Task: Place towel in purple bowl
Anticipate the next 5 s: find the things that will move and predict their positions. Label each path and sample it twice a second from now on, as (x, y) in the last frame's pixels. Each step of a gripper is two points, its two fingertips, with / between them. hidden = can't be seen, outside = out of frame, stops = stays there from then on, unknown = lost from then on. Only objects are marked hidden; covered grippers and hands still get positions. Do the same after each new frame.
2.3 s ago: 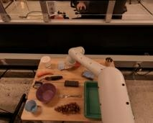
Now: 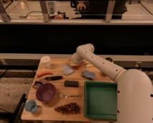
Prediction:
robot's right gripper: (71, 64)/(70, 63) (72, 65)/(70, 60) (73, 65)/(71, 59) (75, 68)/(69, 56) (74, 69)/(67, 56) (72, 69)/(65, 57) (72, 70)/(64, 59) (71, 72)/(64, 60) (71, 73)/(64, 61) stops

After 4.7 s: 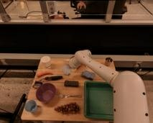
robot's right gripper: (70, 73)/(64, 62) (70, 74)/(63, 62) (69, 73)/(63, 62) (69, 73)/(63, 61) (69, 73)/(63, 62) (69, 73)/(63, 62) (69, 73)/(63, 62) (69, 68)/(63, 57) (70, 69)/(63, 58) (71, 69)/(64, 57) (71, 69)/(64, 58)

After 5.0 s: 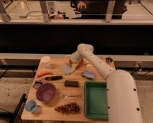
robot's right gripper: (71, 69)/(64, 58) (70, 70)/(63, 59) (70, 71)/(62, 60) (70, 72)/(62, 61) (70, 73)/(62, 62) (70, 72)/(63, 62) (69, 71)/(64, 64) (69, 70)/(65, 65) (69, 67)/(68, 66) (71, 68)/(68, 64) (72, 72)/(64, 61)

